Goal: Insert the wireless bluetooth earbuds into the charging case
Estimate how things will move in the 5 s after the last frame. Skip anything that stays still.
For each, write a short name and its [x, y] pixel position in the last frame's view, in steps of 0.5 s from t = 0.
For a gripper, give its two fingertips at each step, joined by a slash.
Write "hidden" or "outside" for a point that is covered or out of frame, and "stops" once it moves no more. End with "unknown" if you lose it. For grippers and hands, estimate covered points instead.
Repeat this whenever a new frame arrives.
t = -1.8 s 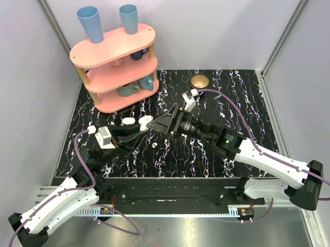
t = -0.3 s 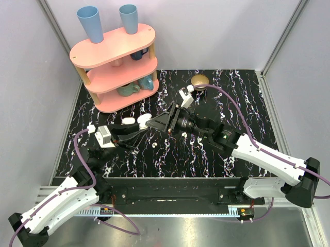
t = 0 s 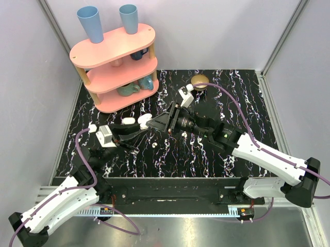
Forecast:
white square charging case: [144, 121] [146, 123] [132, 123] [118, 123] [110, 123] [107, 122] [130, 116] [119, 104] [107, 100] [102, 103] [99, 104]
left gripper: [143, 125]/[147, 129] [145, 126]/[148, 131] [130, 127]/[136, 130] [115, 128]/[123, 130] [108, 127]/[116, 129] [105, 127]/[113, 128] [128, 118]/[135, 122] [117, 107]/[124, 110] [105, 103]/[113, 105] [100, 106]/[108, 107] [97, 107]/[105, 108]
right gripper: [146, 122]/[146, 125] [147, 122]/[147, 124] [155, 124]/[156, 131] [159, 127]/[161, 139] [146, 132]/[151, 145] [135, 136]/[143, 150] [156, 136]/[158, 149] [155, 136]/[157, 149] [146, 138]/[150, 150] [132, 144]/[138, 156] [124, 149]/[133, 159]

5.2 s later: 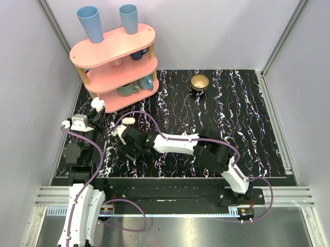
white square charging case: [97, 104] [97, 103] [97, 104] [98, 104] [99, 104] [99, 104] [99, 104] [99, 104] [100, 104] [105, 103] [111, 104]
left gripper: [96, 108]/[104, 108] [95, 107]/[104, 108] [96, 107]/[104, 108] [96, 107]/[105, 108] [97, 108]/[105, 109] [97, 108]/[106, 109] [97, 108]/[106, 109] [97, 108]/[106, 109] [98, 107]/[107, 109] [103, 107]/[111, 108] [109, 108]/[116, 110]
right gripper: [123, 150]/[134, 160] [123, 151]/[134, 160] [124, 151]/[134, 160] [124, 151]/[135, 159] [124, 150]/[133, 158] [126, 150]/[132, 157] [127, 150]/[132, 156] [129, 151]/[132, 154] [131, 151]/[134, 154] [137, 143]/[139, 145] [153, 129]/[154, 131]

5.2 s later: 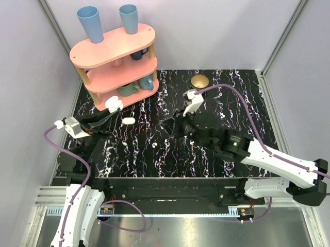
white square charging case: [114, 104] [119, 108] [125, 112] [131, 114] [133, 114] stops
white earbud: [162, 127] [157, 124] [153, 121] [143, 122] hidden hidden hidden hidden hidden hidden hidden
left gripper: [112, 108]/[119, 111] [118, 112]/[124, 115] [123, 115]/[129, 120] [129, 117]/[134, 122] [131, 118]/[136, 123] stops
right gripper: [160, 122]/[161, 125] [156, 119]/[157, 121] [152, 116]/[152, 118] [142, 117]/[142, 119] [134, 119]/[134, 121] [133, 115]/[133, 117] [132, 112]/[132, 114] stops

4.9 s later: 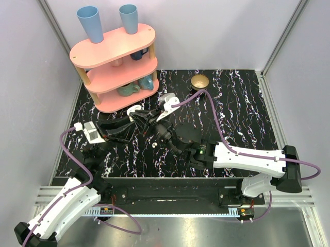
white square charging case: [134, 112] [135, 112] [135, 112] [135, 113] [134, 114] [140, 121] [149, 132] [152, 134] [155, 132] [161, 125] [172, 122]
left gripper: [133, 116]/[137, 121] [133, 116]/[137, 121] [134, 116]/[138, 121] [134, 116]/[138, 122] [133, 117]/[138, 123] [139, 124]/[143, 129] [149, 134]/[150, 140] [151, 133]/[153, 140] [154, 130]/[155, 137] [160, 124]/[161, 129] [172, 119]/[172, 124]
right gripper: [130, 113]/[130, 115] [131, 113]/[131, 115] [135, 112]/[128, 118] [138, 111]/[124, 121] [139, 107]/[125, 118] [151, 102]/[142, 108] [156, 106]/[152, 110] [151, 113]/[148, 116] [155, 117]/[154, 119] [176, 117]/[175, 119] [189, 120]/[188, 122]

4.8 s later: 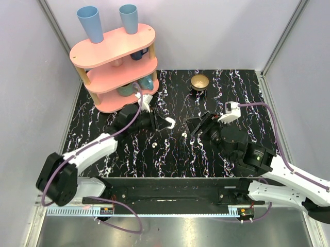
white square charging case: [170, 123] [176, 118] [178, 118] [176, 120] [176, 120] [176, 121] [176, 121] [176, 121] hidden hidden hidden
left gripper: [170, 120]/[170, 126] [176, 116]/[177, 121] [177, 115]/[178, 120] [176, 118]/[177, 122] [175, 117]/[175, 124] [175, 118]/[170, 127] [163, 112]/[157, 123] [144, 117]/[137, 131] [122, 131]/[117, 146] [118, 127]/[115, 141] [118, 125]/[111, 139]
right gripper: [187, 119]/[186, 121] [194, 120]/[193, 122] [195, 122]/[194, 124] [197, 123]/[196, 126] [197, 124]/[196, 126] [196, 124]/[195, 126] [192, 125]/[193, 131] [172, 129]/[177, 144] [153, 124]/[161, 137] [131, 120]/[141, 132] [125, 120]/[136, 131]

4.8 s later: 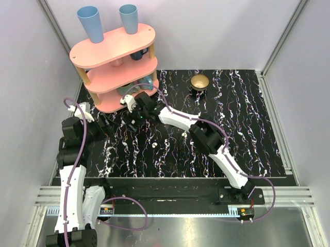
white oval charging case: [128, 121] [128, 121] [128, 121] [128, 121] hidden hidden hidden [125, 121] [135, 120] [146, 119] [164, 123]
left gripper: [118, 125]/[111, 138] [118, 125]/[111, 139] [118, 125]/[111, 139] [118, 125]/[111, 139] [118, 125]/[111, 139] [118, 125]/[111, 139] [118, 125]/[111, 139] [119, 125]/[111, 139] [124, 125]/[115, 138] [131, 124]/[120, 136] [145, 124]/[138, 132]
right gripper: [125, 120]/[136, 131] [125, 120]/[136, 130] [126, 118]/[136, 128] [125, 119]/[135, 128] [125, 120]/[135, 129] [124, 120]/[134, 129] [124, 120]/[133, 128] [124, 119]/[133, 128] [136, 119]/[141, 127] [148, 119]/[150, 127] [167, 124]/[168, 132]

